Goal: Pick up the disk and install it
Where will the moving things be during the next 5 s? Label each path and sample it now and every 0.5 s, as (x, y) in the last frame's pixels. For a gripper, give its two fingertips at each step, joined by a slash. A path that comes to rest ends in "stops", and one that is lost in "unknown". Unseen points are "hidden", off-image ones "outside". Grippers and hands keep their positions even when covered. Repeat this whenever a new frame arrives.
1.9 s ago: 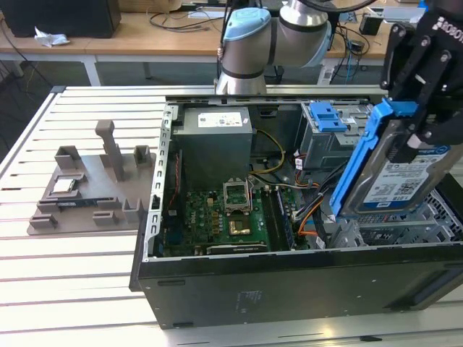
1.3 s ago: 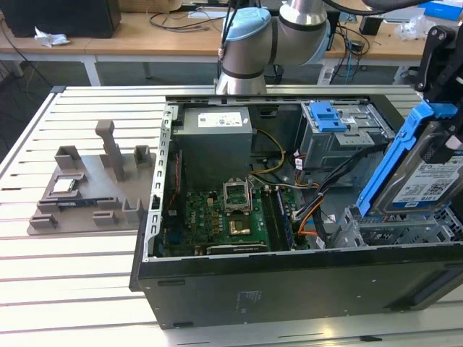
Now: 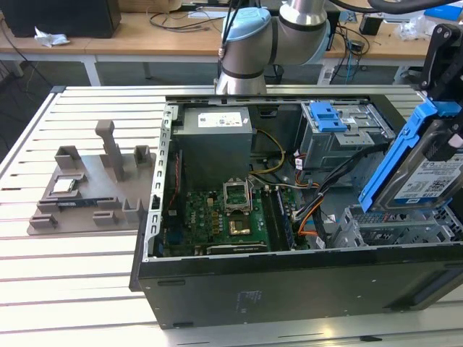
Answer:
hard disk in blue caddy: (432, 158) (432, 158) (432, 159) (431, 160) (427, 164) (423, 168) (418, 173) (413, 179) (407, 185) (402, 192) (395, 201)
black robot gripper: (436, 158)/(433, 148) (436, 158)/(433, 148) (436, 159)/(433, 149) (435, 161)/(432, 151) (430, 164)/(427, 154) (426, 167)/(423, 157) (421, 173)/(418, 163) (415, 179)/(412, 170) (410, 186)/(407, 177) (404, 193)/(402, 184) (400, 199)/(396, 187)

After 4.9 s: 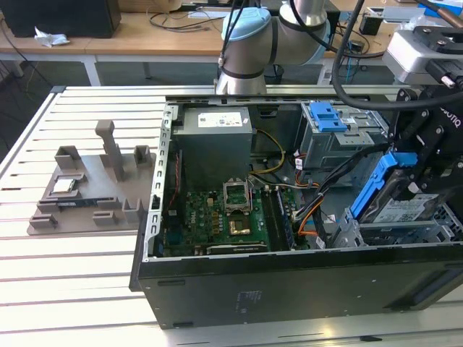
hard disk in blue caddy: (398, 197) (384, 221) (379, 231) stops
black robot gripper: (400, 199)/(397, 189) (402, 200)/(390, 179) (399, 196)/(390, 180) (396, 191)/(393, 186) (400, 190)/(397, 185) (407, 188)/(403, 183) (411, 186)/(407, 182) (413, 186)/(409, 181) (413, 186)/(409, 181) (415, 186)/(410, 179) (418, 186)/(412, 176)

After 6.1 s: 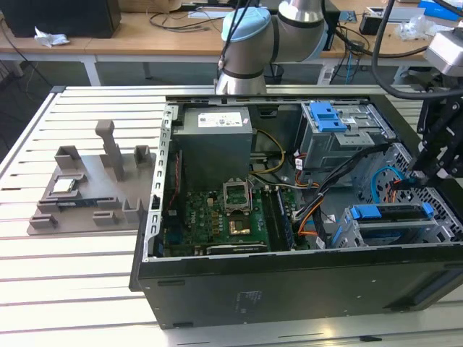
black robot gripper: (425, 186)/(415, 168) (425, 188)/(415, 171) (422, 194)/(412, 178) (420, 193)/(413, 181) (417, 191)/(414, 186) (417, 195)/(414, 190) (416, 200)/(413, 195) (413, 204)/(410, 199) (411, 206)/(408, 201) stops

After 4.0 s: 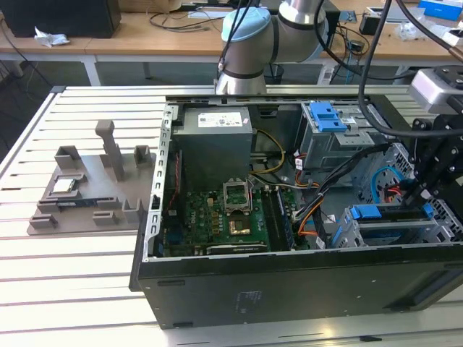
black robot gripper: (411, 206)/(408, 201) (410, 207)/(407, 202) (408, 208)/(405, 203) (407, 209)/(404, 204) (407, 210)/(403, 203) (410, 205)/(406, 198) (415, 195)/(411, 190) (419, 192)/(413, 184) (423, 189)/(416, 178) (428, 185)/(418, 172) (432, 182)/(421, 165)

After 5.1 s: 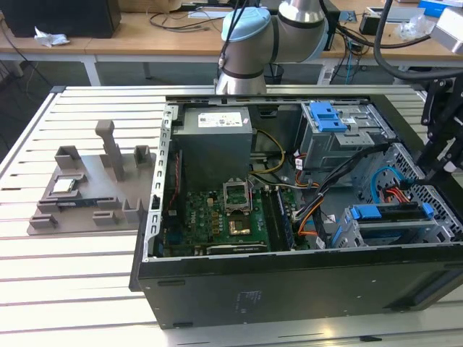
black robot gripper: (433, 181)/(421, 164) (428, 186)/(416, 169) (424, 191)/(413, 174) (421, 195)/(410, 179) (419, 196)/(409, 180) (416, 195)/(408, 184) (411, 194)/(408, 189) (411, 196)/(407, 192) (409, 199)/(405, 194) (407, 201)/(403, 197) (406, 202)/(402, 198)

